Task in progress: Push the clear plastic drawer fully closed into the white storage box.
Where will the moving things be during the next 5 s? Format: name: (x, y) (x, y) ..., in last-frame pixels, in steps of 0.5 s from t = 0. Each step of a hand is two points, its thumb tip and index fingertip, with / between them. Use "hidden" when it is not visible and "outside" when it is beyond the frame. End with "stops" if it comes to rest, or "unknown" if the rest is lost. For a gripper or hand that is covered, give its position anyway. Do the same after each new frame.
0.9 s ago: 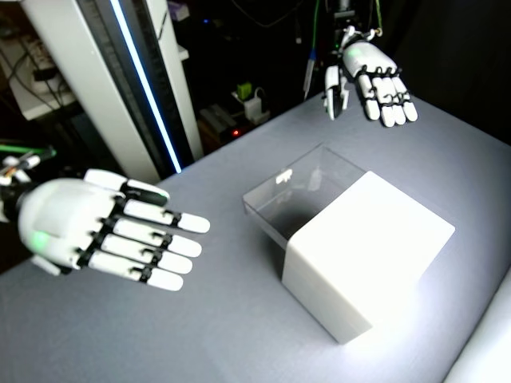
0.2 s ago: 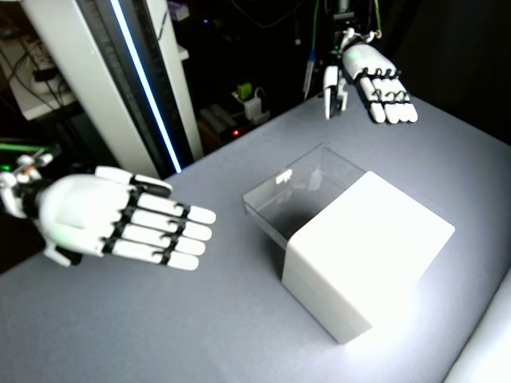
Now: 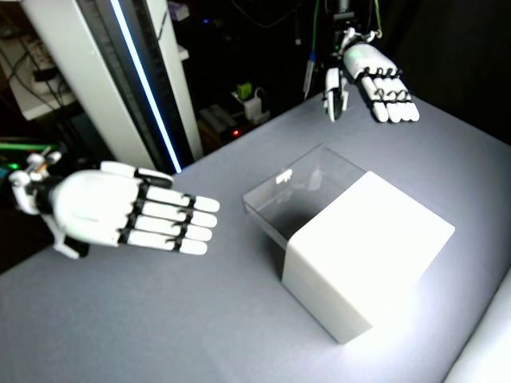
clear plastic drawer: (316, 210) (316, 210) (316, 210) (316, 210) (326, 216) (342, 227) (357, 238) stops
left robot hand: (172, 182)/(218, 206) (191, 169)/(240, 187) (216, 159)/(267, 168) (227, 155)/(280, 159) (235, 159)/(291, 164) (249, 167)/(307, 173) (259, 170)/(319, 178) (253, 160)/(313, 166) (228, 152)/(285, 160) (187, 165)/(233, 182) (159, 189)/(192, 215)
right robot hand: (333, 120)/(383, 120) (335, 120)/(386, 120) (345, 120)/(390, 117) (347, 120)/(391, 117) (350, 119)/(392, 116) (353, 119)/(393, 117) (355, 119)/(393, 118) (355, 118)/(394, 116) (355, 115)/(394, 113) (351, 111)/(396, 105) (344, 108)/(399, 99)

